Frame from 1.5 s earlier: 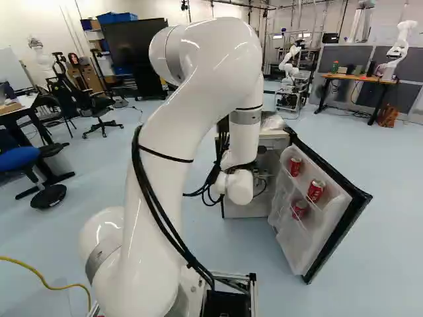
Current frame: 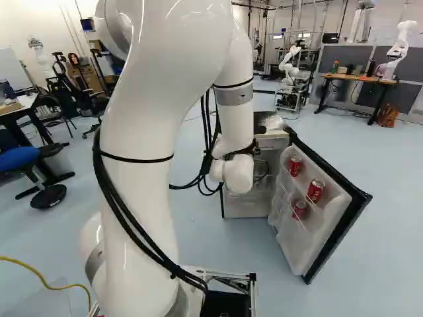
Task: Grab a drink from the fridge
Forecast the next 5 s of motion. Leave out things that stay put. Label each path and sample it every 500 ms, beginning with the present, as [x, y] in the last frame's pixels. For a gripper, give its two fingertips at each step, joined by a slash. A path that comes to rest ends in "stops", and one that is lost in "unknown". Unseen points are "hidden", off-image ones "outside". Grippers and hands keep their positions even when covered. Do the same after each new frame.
robot's right gripper: [244, 139]/[254, 139] [245, 131]/[254, 130] [245, 124]/[254, 123] [244, 124]/[253, 123] [244, 124]/[253, 123] [244, 125]/[252, 124] [243, 124]/[252, 123] [244, 119]/[252, 117] [244, 115]/[252, 114] [243, 119]/[252, 117] [241, 120]/[254, 118]

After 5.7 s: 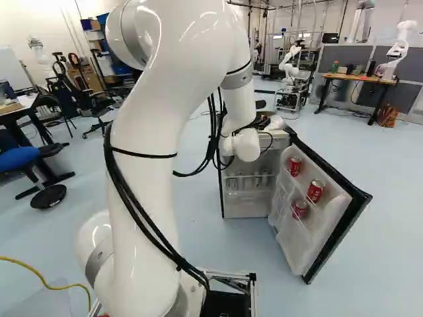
robot's right gripper: [238, 120]/[263, 116] [245, 116]/[272, 112] [257, 117]/[286, 113] [273, 121]/[305, 119] [291, 124]/[326, 125] [308, 133]/[346, 137] [318, 140]/[356, 148] [320, 143]/[356, 155] [318, 144]/[351, 158] [313, 147]/[343, 163] [323, 146]/[353, 163]

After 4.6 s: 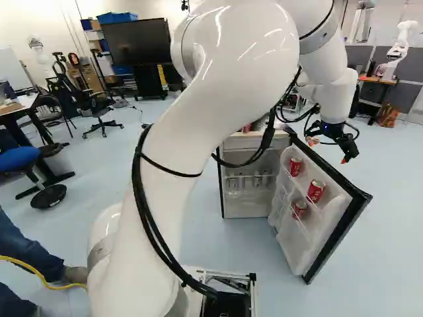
black mini fridge door: [317, 203] [317, 203] [317, 203] [317, 203] [317, 203] [317, 203] [315, 204] [307, 206] [293, 204] [276, 199] [262, 194]
robot's right gripper: [314, 146]/[344, 163] [326, 147]/[356, 164] [336, 152]/[367, 171] [332, 155]/[363, 174] [328, 156]/[360, 177] [328, 156]/[360, 177] [326, 158]/[357, 179] [321, 161]/[352, 182] [307, 165]/[337, 187] [292, 164]/[321, 185] [281, 166]/[309, 187]

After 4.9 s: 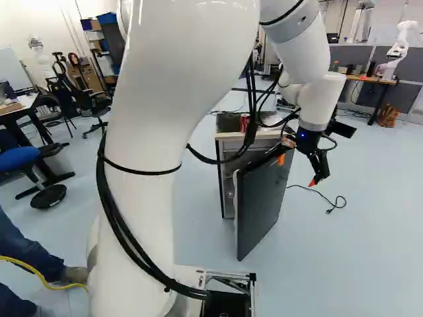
black mini fridge door: [263, 195] [259, 191] [255, 186] [254, 183] [254, 180] stops
robot's right gripper: [283, 166]/[311, 187] [275, 170]/[306, 189] [271, 180]/[305, 194] [267, 182]/[302, 190] [260, 181]/[294, 183] [249, 180]/[280, 179] [238, 175]/[266, 173] [232, 165]/[257, 162] [230, 158]/[254, 155] stops

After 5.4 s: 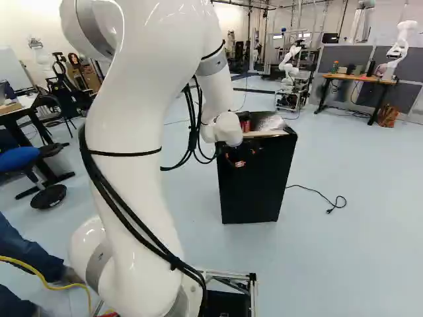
robot's right gripper: [230, 155]/[254, 152] [230, 155]/[254, 151] [230, 154]/[254, 150] [230, 155]/[254, 152] [229, 160]/[254, 157] [228, 163]/[254, 161] [228, 159]/[254, 156] [227, 144]/[254, 140] [225, 132]/[252, 127] [224, 124]/[251, 120] [228, 122]/[254, 120]

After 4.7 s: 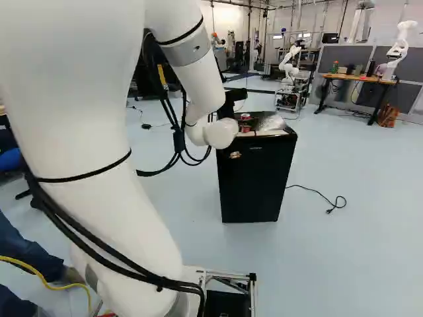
red soda can: [245, 123] [245, 123] [245, 123] [245, 123] [245, 123] [245, 123] [246, 122] [245, 114] [245, 111] [240, 111] [232, 114]
robot's right gripper: [225, 123]/[252, 119] [230, 122]/[256, 120] [232, 124]/[258, 124] [234, 123]/[259, 124] [235, 121]/[259, 121] [235, 122]/[258, 122] [242, 119]/[251, 119] [243, 113]/[251, 113] [243, 110]/[251, 110] [239, 110]/[248, 110] [231, 113]/[240, 113]

